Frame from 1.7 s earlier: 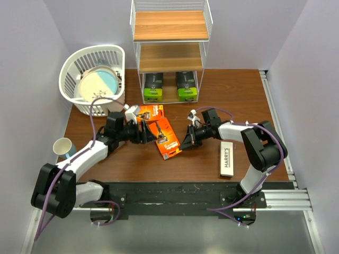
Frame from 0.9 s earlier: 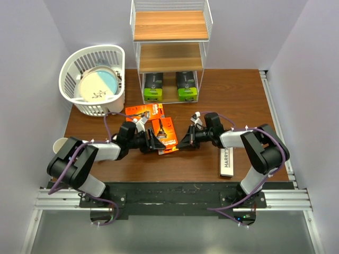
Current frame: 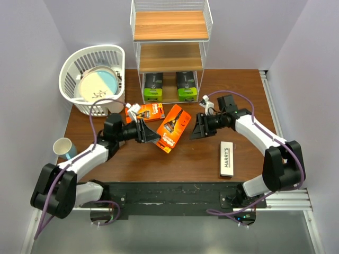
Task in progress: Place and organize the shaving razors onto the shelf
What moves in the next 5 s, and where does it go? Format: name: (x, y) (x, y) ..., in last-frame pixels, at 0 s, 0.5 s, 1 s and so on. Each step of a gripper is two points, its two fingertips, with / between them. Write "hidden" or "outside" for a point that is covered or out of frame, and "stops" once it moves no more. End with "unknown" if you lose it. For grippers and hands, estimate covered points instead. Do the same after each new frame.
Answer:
orange razor box: (173, 128) (164, 85) (159, 67) (152, 63) (151, 62) (151, 62) (151, 62) (151, 62) (150, 59) stops
robot's left gripper: (158, 136)/(160, 136) (150, 98)/(152, 98) (150, 80)/(151, 78) (145, 75)/(146, 72) (145, 72)/(146, 69) (143, 76)/(145, 70) (131, 82)/(134, 77) (123, 90)/(123, 90) (119, 94)/(119, 94) (119, 97)/(119, 97) (119, 109)/(123, 106)
robot's right gripper: (190, 138)/(196, 138) (196, 133)/(203, 132) (198, 127)/(205, 124) (194, 121)/(200, 117) (193, 122)/(200, 118) (192, 119)/(198, 114) (170, 103)/(170, 103) (154, 92)/(154, 92) (152, 78)/(152, 78) (150, 74)/(150, 74) (155, 100)/(161, 92)

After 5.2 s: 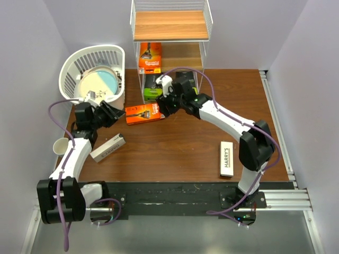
orange razor box: (145, 113) (145, 113) (145, 113) (150, 121) (165, 128) (171, 129) (171, 129) (166, 130) stops
robot's left gripper: (121, 116)/(124, 112) (140, 124)/(143, 124) (140, 127)/(143, 127) (143, 136)/(147, 135) (153, 138)/(156, 137) (150, 137)/(156, 135) (161, 143)/(168, 140) (155, 133)/(162, 130) (149, 145)/(155, 143) (160, 146)/(164, 144) (164, 146)/(165, 145)
robot's right gripper: (161, 111)/(168, 104) (167, 116)/(175, 116) (161, 112)/(165, 113) (166, 120)/(166, 120) (179, 136)/(180, 136) (186, 139)/(192, 138) (182, 130)/(190, 130) (170, 141)/(179, 141) (174, 136)/(183, 136) (172, 136)/(182, 138) (171, 135)/(180, 139)

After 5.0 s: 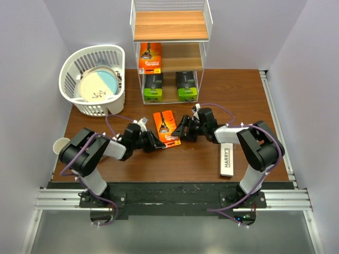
orange razor box: (167, 129) (167, 128) (169, 128) (170, 126) (173, 110) (183, 82) (185, 67) (189, 60) (190, 61) (190, 61) (190, 59)
robot's left gripper: (164, 146)/(165, 145) (164, 142)/(164, 142) (166, 143)/(166, 143) (165, 142)/(165, 142) (157, 128)/(158, 128) (157, 124)/(157, 125) (168, 120)/(168, 121) (175, 113)/(175, 113) (185, 95)/(185, 95) (168, 104)/(168, 104) (132, 101)/(132, 101)
robot's right gripper: (171, 135)/(180, 139) (174, 133)/(182, 138) (173, 134)/(178, 139) (176, 133)/(178, 135) (182, 116)/(184, 117) (191, 90)/(192, 92) (192, 75)/(193, 77) (196, 67)/(199, 72) (203, 67)/(208, 75) (193, 85)/(193, 85) (186, 82)/(186, 82)

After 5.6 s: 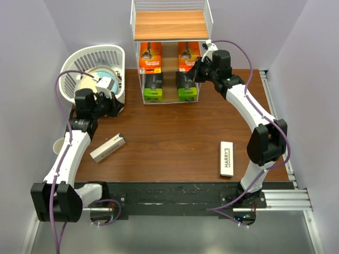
white Harry's razor box: (108, 148) (108, 148) (108, 148) (108, 148) (111, 151) (115, 155) (120, 151) (130, 141) (132, 138) (134, 132) (138, 118)
robot's left gripper: (123, 104)/(123, 104) (120, 108)/(120, 108) (115, 121)/(123, 125) (108, 132)/(117, 140) (116, 133)/(123, 140) (116, 142)/(123, 149) (122, 145)/(128, 152) (132, 132)/(140, 134) (123, 136)/(138, 141) (126, 144)/(137, 147) (131, 128)/(140, 132)
robot's right gripper: (187, 74)/(187, 74) (190, 72)/(190, 72) (187, 104)/(200, 103) (189, 127)/(201, 123) (190, 129)/(202, 126) (191, 129)/(203, 126) (191, 129)/(203, 125) (193, 129)/(206, 126) (194, 127)/(208, 124) (196, 125)/(210, 123) (200, 124)/(214, 122)

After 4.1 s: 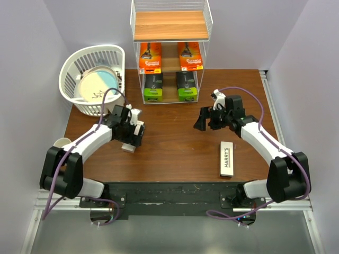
white Harry's razor box: (133, 137) (135, 130) (142, 103) (141, 30) (149, 13) (149, 15) (148, 17) (151, 17) (148, 16) (148, 21) (152, 29)
robot's left gripper: (125, 139)/(140, 144) (127, 144)/(136, 147) (135, 115)/(144, 119) (137, 31)/(149, 37) (147, 21)/(160, 25) (141, 25)/(155, 27) (143, 28)/(156, 30) (145, 25)/(158, 28) (142, 29)/(154, 33) (139, 27)/(159, 32) (145, 19)/(164, 26)
robot's right gripper: (194, 126)/(208, 124) (198, 124)/(212, 123) (200, 123)/(213, 122) (199, 122)/(213, 121) (200, 121)/(214, 120) (200, 123)/(213, 123) (200, 122)/(213, 123) (201, 122)/(214, 124) (202, 124)/(215, 126) (202, 122)/(215, 124) (200, 117)/(213, 118)

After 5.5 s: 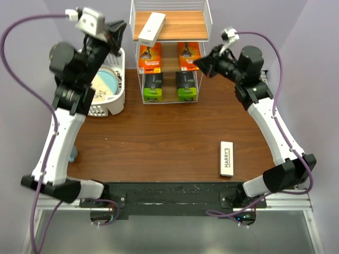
white Harry's razor box: (151, 29) (151, 28) (151, 27) (150, 28) (150, 28) (148, 27) (145, 26) (140, 26) stops
robot's left gripper: (125, 22)/(126, 22) (135, 57)/(135, 57) (140, 59)/(140, 59) (140, 58)/(140, 58) (142, 58)/(142, 58) (139, 54)/(139, 54) (136, 54)/(136, 54) (126, 54)/(126, 54) (135, 48)/(135, 48) (146, 42)/(146, 42) (154, 35)/(154, 35)
robot's right gripper: (194, 62)/(194, 61) (168, 38)/(168, 38) (160, 36)/(160, 36) (169, 26)/(169, 26) (161, 24)/(162, 24) (157, 20)/(159, 20) (153, 20)/(155, 20) (148, 21)/(150, 20) (158, 18)/(168, 17) (172, 26)/(186, 23) (166, 33)/(179, 30)

